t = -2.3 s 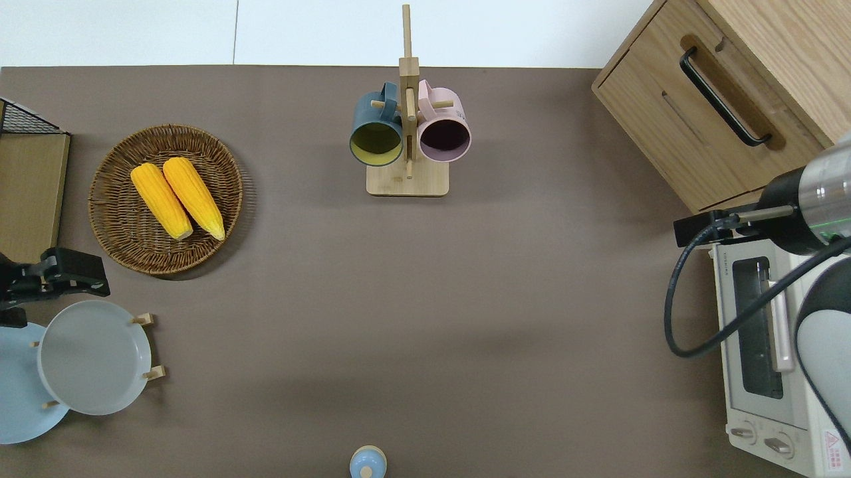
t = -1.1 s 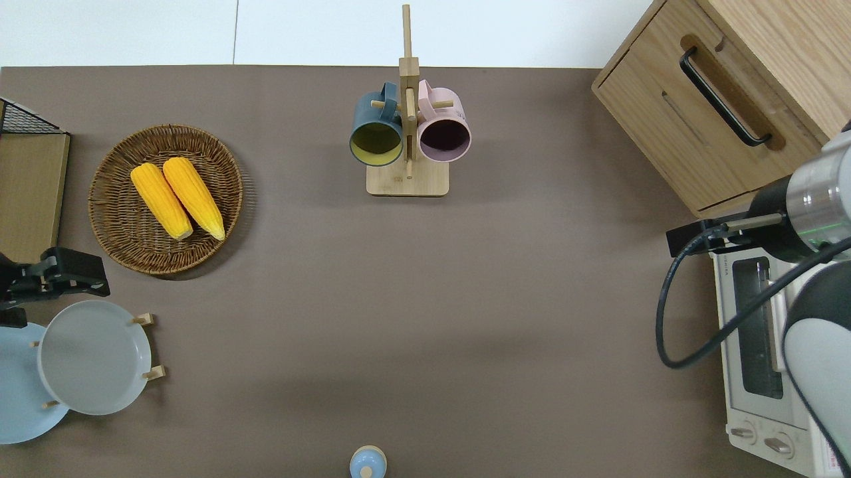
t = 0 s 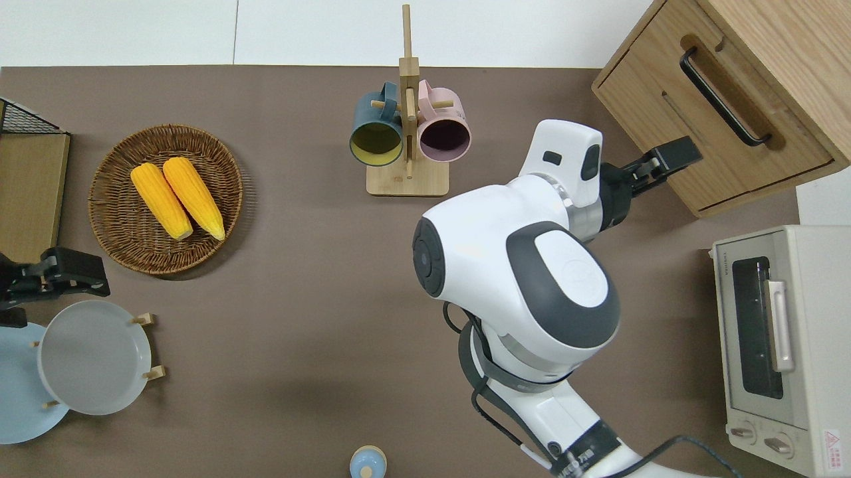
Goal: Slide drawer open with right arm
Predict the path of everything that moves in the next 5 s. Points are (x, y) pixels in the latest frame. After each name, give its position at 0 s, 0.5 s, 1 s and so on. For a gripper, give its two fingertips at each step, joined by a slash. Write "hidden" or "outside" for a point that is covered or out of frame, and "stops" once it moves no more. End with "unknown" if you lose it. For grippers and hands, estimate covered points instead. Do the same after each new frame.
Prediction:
wooden drawer with black handle: (785, 64) (785, 64) (785, 64) (785, 64) (785, 64) (785, 64) (784, 64) (771, 73) (749, 87) (736, 97) (717, 111)
small green carton: hidden hidden hidden hidden hidden hidden hidden (750, 106) (736, 116) (722, 126) (700, 143)
robot's right gripper: (698, 150)/(641, 184) (672, 126)/(633, 156) (705, 91)/(664, 124) (718, 75)/(678, 107) (735, 65)/(700, 92) (735, 66)/(710, 84) (721, 76)/(713, 82) (712, 83)/(704, 88) (672, 113)/(664, 118) (629, 146)/(623, 151) (606, 165)/(600, 170)

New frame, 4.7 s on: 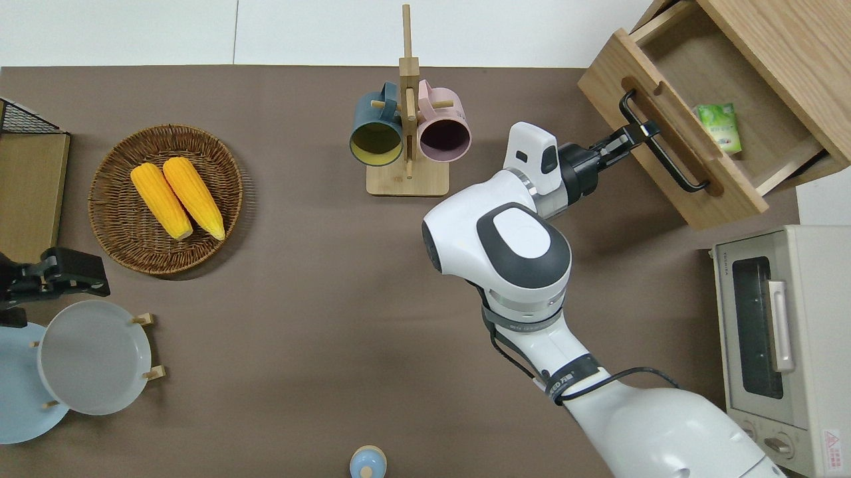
wooden drawer with black handle: (733, 100) (703, 122) (674, 144) (666, 148) stops
small green carton: (718, 129) (685, 156) (652, 182) (643, 186) stops
robot's right gripper: (617, 156)/(610, 161) (600, 172)/(594, 176) (583, 188)/(576, 193) (578, 193)/(571, 198) (588, 197)/(566, 211) (583, 198)/(550, 218) (563, 222)/(531, 240) (569, 248)/(527, 266) (583, 266)/(518, 283) (672, 275)/(589, 288) (769, 268)/(687, 272)

